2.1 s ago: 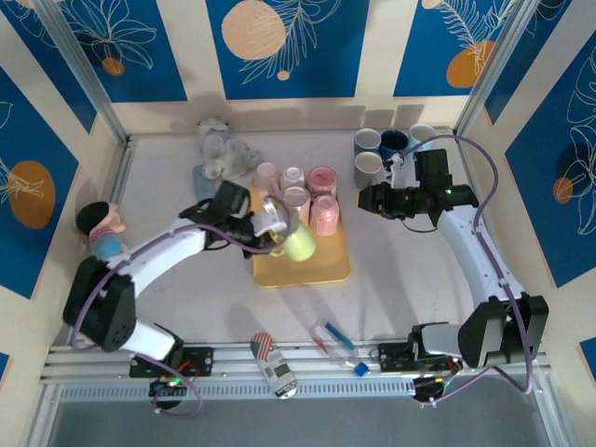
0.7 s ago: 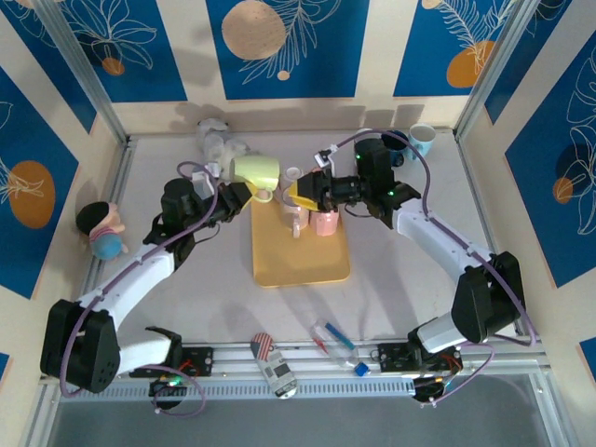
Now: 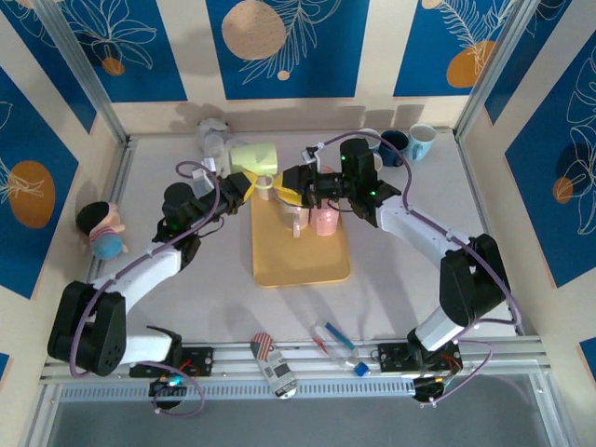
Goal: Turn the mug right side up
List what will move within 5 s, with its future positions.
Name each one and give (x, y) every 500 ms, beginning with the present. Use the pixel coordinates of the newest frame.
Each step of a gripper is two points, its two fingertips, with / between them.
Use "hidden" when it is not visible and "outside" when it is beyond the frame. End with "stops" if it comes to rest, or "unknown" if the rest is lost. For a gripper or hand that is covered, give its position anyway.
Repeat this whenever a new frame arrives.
light green mug: (254, 162) (250, 160) (246, 159) (242, 158) (238, 157) (241, 162) (247, 164) (266, 162) (317, 166) (379, 175) (408, 183)
robot's left gripper: (255, 177)/(255, 176) (251, 175)/(251, 174) (248, 177)/(248, 175) (246, 174)/(245, 172) (243, 175)/(243, 173) (239, 185)/(243, 176) (219, 189)/(236, 185) (215, 200)/(240, 207) (218, 200)/(242, 209) (230, 201)/(249, 211) (239, 208)/(255, 215)
robot's right gripper: (274, 184)/(278, 193) (268, 175)/(274, 184) (262, 179)/(268, 188) (251, 178)/(255, 186) (248, 177)/(250, 179) (246, 182)/(248, 185) (258, 182)/(260, 184) (278, 180)/(280, 180) (321, 183)/(324, 183) (381, 196)/(385, 196) (413, 202)/(418, 203)

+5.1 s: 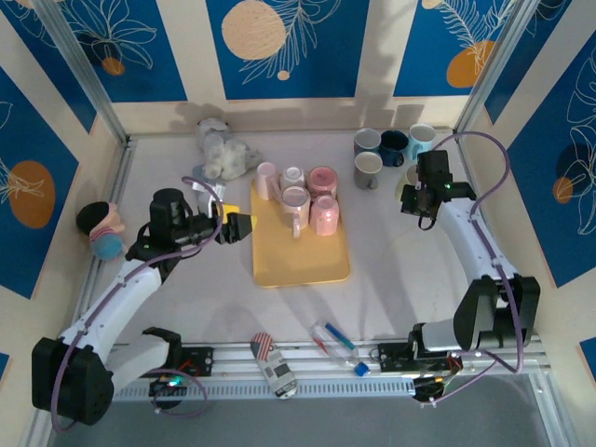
light green mug: (413, 184) (406, 183) (399, 179) (396, 175) stops
robot's left gripper: (239, 209)/(255, 217) (240, 210)/(256, 219) (244, 212)/(260, 219) (244, 213)/(260, 218) (243, 212)/(260, 217) (266, 221)/(284, 224) (281, 227)/(299, 228) (288, 223)/(305, 225) (288, 225)/(302, 226) (285, 221)/(296, 223) (286, 224)/(295, 226)
robot's right gripper: (413, 203)/(417, 204) (408, 194)/(412, 194) (402, 192)/(406, 192) (396, 186)/(404, 186) (394, 176)/(410, 176) (368, 184)/(381, 189) (366, 199)/(379, 205) (368, 197)/(380, 204) (367, 195)/(379, 202) stops

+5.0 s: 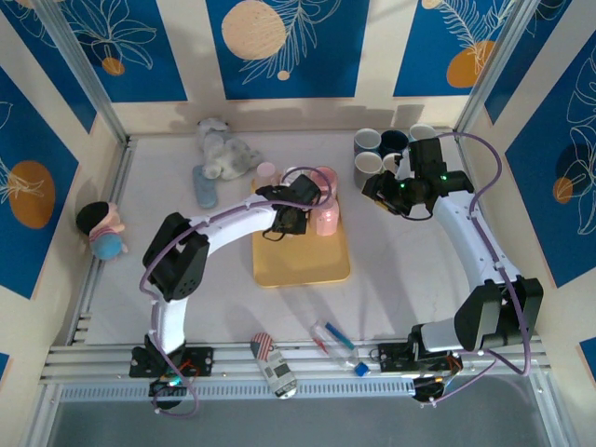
iridescent pale pink mug: (296, 208) (296, 208) (295, 208) (285, 201) (274, 195) (274, 183) (277, 171) stops
robot's left gripper: (286, 224)/(295, 226) (288, 224)/(294, 225) (285, 225)/(291, 226) (280, 229)/(286, 230) (269, 219)/(274, 219) (269, 200)/(271, 199) (273, 192)/(275, 190) stops
robot's right gripper: (365, 193)/(376, 200) (365, 191)/(376, 198) (364, 191)/(375, 198) (359, 192)/(370, 199) (350, 187)/(360, 195) (338, 188)/(346, 195) (322, 194)/(326, 201) (291, 199)/(295, 206) (284, 196)/(288, 203) (276, 195)/(278, 201) (277, 193)/(278, 196)

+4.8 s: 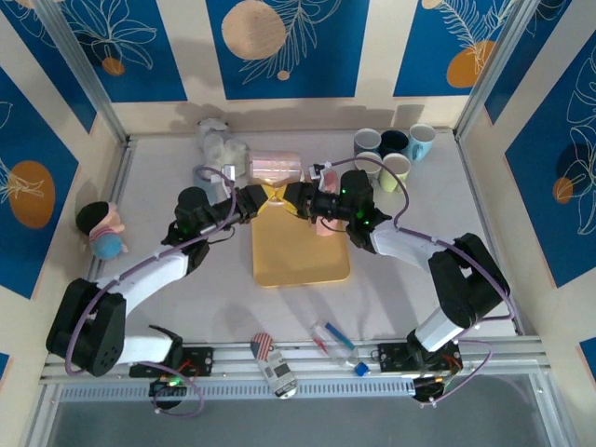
iridescent pale pink mug: (275, 170) (275, 177) (283, 184) (305, 181) (335, 180) (396, 176) (432, 179) (430, 176) (427, 174) stops
robot's left gripper: (272, 192)/(273, 190) (270, 201)/(276, 191) (248, 212)/(262, 205) (235, 220)/(255, 221) (237, 220)/(255, 225) (248, 212)/(261, 225) (251, 211)/(264, 224) (253, 215)/(266, 229) (254, 217)/(267, 231) (253, 218)/(267, 231) (242, 210)/(260, 216)
robot's right gripper: (277, 193)/(278, 197) (278, 198)/(280, 201) (290, 201)/(293, 204) (313, 197)/(317, 198) (340, 199)/(345, 199) (406, 194)/(413, 195) (434, 196)/(441, 198) (431, 189)/(437, 191) (427, 183)/(432, 184) (422, 179)/(433, 179) (433, 163)/(448, 166)

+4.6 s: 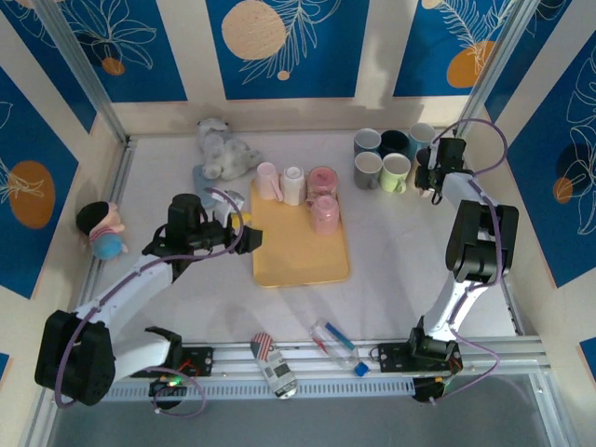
glossy pink mug: (324, 215) (324, 215) (324, 215) (324, 215) (321, 217) (313, 221) (307, 224) (307, 224) (307, 224) (305, 226) (301, 227)
robot's left gripper: (251, 217)/(266, 230) (242, 208)/(260, 213) (243, 216)/(263, 215) (244, 219)/(263, 218) (244, 222)/(263, 221) (245, 223)/(263, 223) (266, 218)/(280, 233) (271, 210)/(286, 218) (270, 213)/(285, 219) (268, 211)/(282, 220) (269, 221)/(278, 239)
robot's right gripper: (423, 177)/(436, 178) (423, 169)/(437, 173) (334, 216)/(347, 223) (326, 208)/(339, 219) (322, 208)/(334, 216) (316, 220)/(327, 222) (323, 200)/(332, 203) (317, 221)/(331, 233) (311, 212)/(323, 228) (305, 213)/(317, 221) (303, 206)/(314, 205)

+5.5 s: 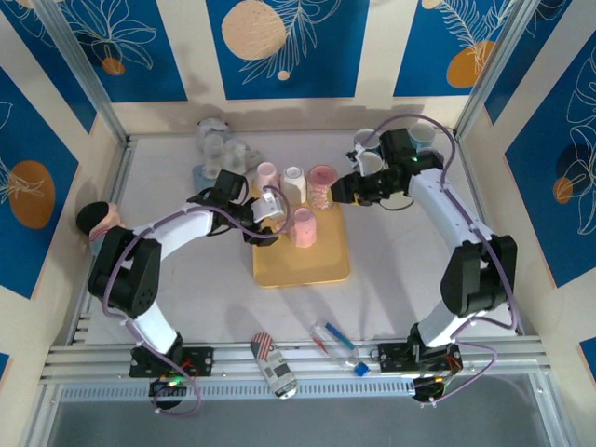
glossy pink mug: (302, 227) (302, 227) (302, 227) (306, 228) (307, 229) (303, 226) (292, 210) (279, 192) (265, 176) (259, 161) (255, 156)
robot's left gripper: (275, 217)/(279, 236) (278, 217)/(281, 233) (287, 217)/(288, 228) (292, 222)/(292, 229) (293, 226)/(293, 229) (290, 227)/(291, 229) (284, 209)/(285, 211) (267, 198)/(269, 199) (253, 188)/(255, 187) (251, 176)/(253, 175) (246, 169)/(247, 168)
robot's right gripper: (327, 198)/(337, 200) (337, 208)/(346, 212) (330, 215)/(340, 220) (334, 215)/(343, 220) (338, 213)/(347, 219) (341, 218)/(349, 223) (345, 212)/(352, 217) (326, 208)/(332, 212) (310, 204)/(316, 209) (296, 195)/(301, 203) (279, 191)/(284, 201)

